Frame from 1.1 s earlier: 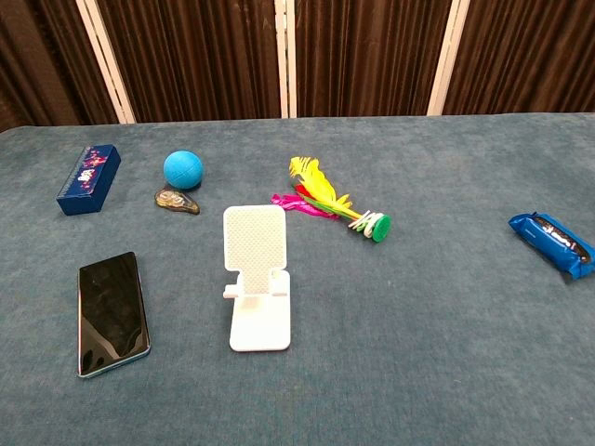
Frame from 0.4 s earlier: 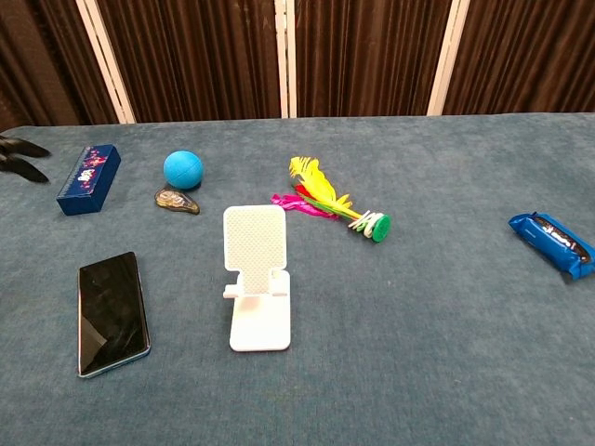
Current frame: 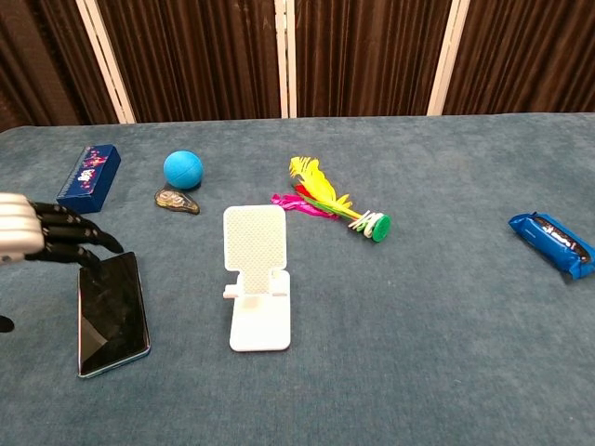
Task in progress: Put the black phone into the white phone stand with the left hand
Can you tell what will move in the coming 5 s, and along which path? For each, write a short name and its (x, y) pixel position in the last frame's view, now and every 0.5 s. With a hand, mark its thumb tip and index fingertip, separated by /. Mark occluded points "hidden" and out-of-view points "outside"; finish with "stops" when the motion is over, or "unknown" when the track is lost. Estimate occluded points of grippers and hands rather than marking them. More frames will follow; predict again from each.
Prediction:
black phone: (113, 313) (113, 313) (113, 314) (110, 297) (129, 238) (195, 176) (247, 176) (254, 194) (251, 209) (250, 217) (249, 218)
left robot hand: (13, 326)/(99, 267) (66, 340)/(149, 305) (78, 344)/(154, 311) (80, 331)/(149, 299) (101, 275)/(169, 244) (163, 212)/(235, 200) (212, 214)/(286, 217) (219, 231)/(293, 234) (217, 244)/(290, 246) (214, 252)/(295, 254) (205, 247)/(323, 246)

